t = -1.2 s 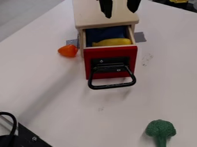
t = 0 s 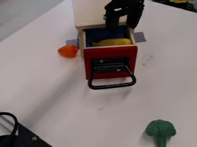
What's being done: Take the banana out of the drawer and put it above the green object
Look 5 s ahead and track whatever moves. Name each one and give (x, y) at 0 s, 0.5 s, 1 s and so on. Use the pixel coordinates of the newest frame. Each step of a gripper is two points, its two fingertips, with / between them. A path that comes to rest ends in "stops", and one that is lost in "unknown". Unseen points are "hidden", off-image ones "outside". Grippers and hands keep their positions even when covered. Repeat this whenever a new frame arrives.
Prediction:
yellow banana: (112, 43) (112, 44) (112, 44) (111, 44) (110, 45) (108, 46) (111, 43) (119, 33) (125, 26) (134, 17) (138, 16)
black robot gripper: (114, 34)/(133, 29) (110, 39)/(130, 33) (106, 44)/(127, 38) (103, 48)/(123, 42) (101, 49)/(119, 44) (100, 50)/(115, 45) (104, 46)/(117, 41) (114, 36)/(126, 29) (120, 30)/(132, 21) (127, 21)/(139, 11) (131, 20)/(142, 9)

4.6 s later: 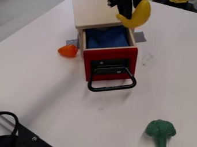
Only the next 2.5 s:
yellow banana: (135, 16) (139, 18) (147, 25) (159, 37) (160, 60) (162, 79)
black robot gripper: (129, 19)/(140, 9) (132, 21)/(144, 11) (140, 28)/(153, 19) (149, 39)/(164, 31) (151, 60)/(168, 55) (153, 77)/(170, 75)

